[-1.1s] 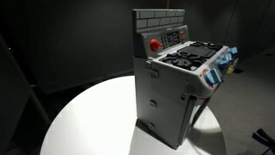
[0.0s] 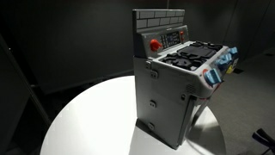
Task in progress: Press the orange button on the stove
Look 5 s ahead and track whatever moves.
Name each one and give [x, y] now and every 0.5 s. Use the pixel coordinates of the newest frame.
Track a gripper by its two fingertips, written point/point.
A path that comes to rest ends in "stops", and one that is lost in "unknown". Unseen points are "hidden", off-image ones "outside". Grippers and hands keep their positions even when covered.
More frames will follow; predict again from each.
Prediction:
black robot gripper: outside [256, 17]/[264, 17] [224, 22]/[235, 19] [214, 25]/[226, 23] [204, 28]/[217, 26] [201, 30]/[214, 27] [194, 34]/[206, 32] [188, 35]/[200, 33] [185, 35]/[197, 33] stops

